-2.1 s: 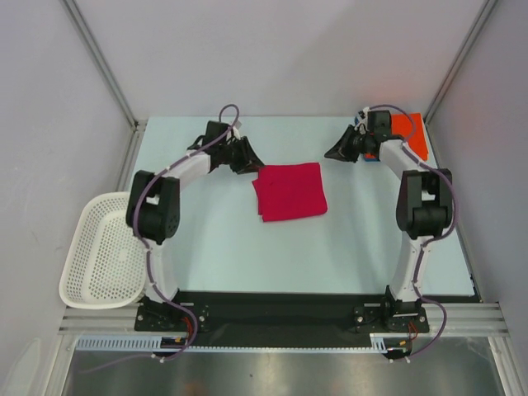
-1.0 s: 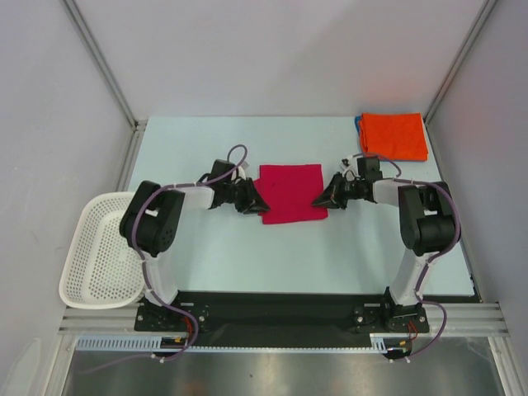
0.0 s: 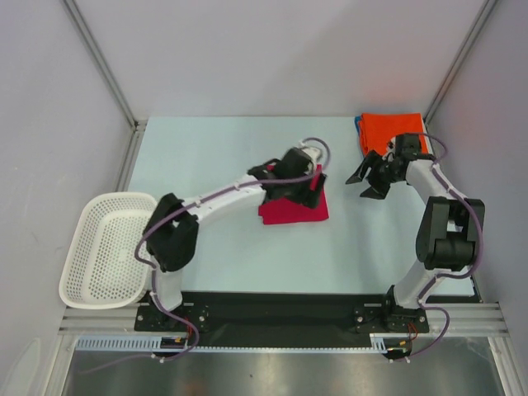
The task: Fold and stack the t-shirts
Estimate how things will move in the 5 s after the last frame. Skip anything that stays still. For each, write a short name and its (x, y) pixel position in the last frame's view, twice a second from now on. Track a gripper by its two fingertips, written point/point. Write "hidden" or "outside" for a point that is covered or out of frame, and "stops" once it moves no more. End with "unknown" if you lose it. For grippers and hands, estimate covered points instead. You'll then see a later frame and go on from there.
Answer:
crimson t-shirt: (291, 193) (291, 193) (291, 193) (291, 192) (290, 188) (290, 187) (290, 187) (313, 173) (339, 156) (357, 145) (361, 127)
robot's left gripper: (296, 194)/(318, 203) (297, 207)/(310, 226) (313, 209)/(321, 223) (314, 215)/(314, 215) (310, 201)/(310, 201) (309, 202)/(309, 202) (309, 203)/(309, 203) (290, 185)/(304, 196) (251, 226)/(265, 233) (249, 234)/(264, 241) (253, 237)/(267, 243)
robot's right gripper: (348, 183)/(361, 194) (377, 175)/(390, 193) (358, 186)/(372, 202) (341, 191)/(355, 209) (328, 184)/(339, 202) (310, 180)/(320, 198) (307, 181)/(314, 192) (311, 179)/(311, 179) (340, 146)/(341, 146) (367, 123)/(368, 123) (374, 108)/(375, 107)

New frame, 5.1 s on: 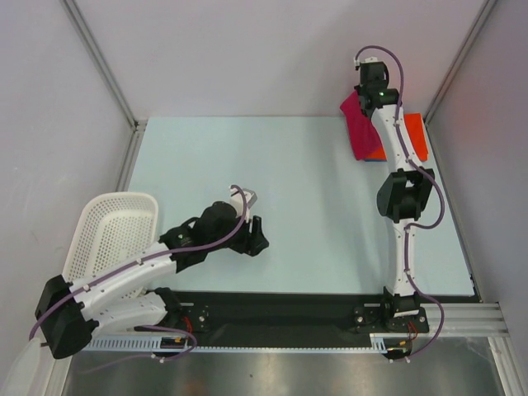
crimson t-shirt: (362, 125) (361, 123) (360, 116) (365, 116) (366, 117) (360, 120) (366, 118) (377, 123) (384, 127) (392, 132) (393, 132)
robot's left gripper: (254, 237)/(268, 243) (255, 239)/(269, 245) (256, 238)/(270, 244) (257, 239)/(271, 245) (258, 237)/(272, 242) (258, 235)/(273, 240) (257, 234)/(272, 239) (258, 232)/(273, 237) (260, 233)/(274, 237) (257, 235)/(272, 239) (258, 224)/(274, 228)
robot's right gripper: (375, 108)/(376, 108) (375, 109)/(376, 108) (375, 100)/(375, 100) (379, 100)/(380, 100) (387, 106)/(387, 106) (372, 106)/(372, 106) (382, 104)/(383, 103) (394, 112)/(394, 112) (405, 124)/(406, 124) (407, 126)/(428, 126) (413, 94)/(430, 96)

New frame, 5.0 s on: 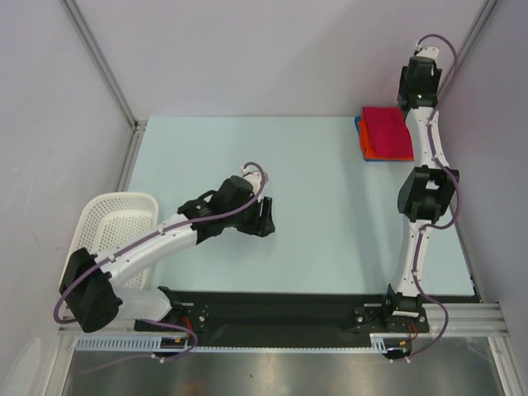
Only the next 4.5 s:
robot's left gripper: (258, 224)/(274, 228) (254, 227)/(268, 232) (250, 228)/(264, 232) (251, 228)/(266, 232) (250, 230)/(265, 233) (247, 230)/(262, 234) (239, 231)/(255, 235) (238, 222)/(258, 225) (229, 242)/(244, 241) (233, 249)/(242, 246)
robot's right gripper: (413, 94)/(430, 96) (391, 124)/(391, 124) (371, 141)/(371, 141) (403, 132)/(403, 132) (416, 147)/(416, 147) (424, 146)/(424, 146) (428, 148)/(428, 148) (370, 142)/(370, 142) (329, 252)/(334, 254) (321, 248)/(332, 256)

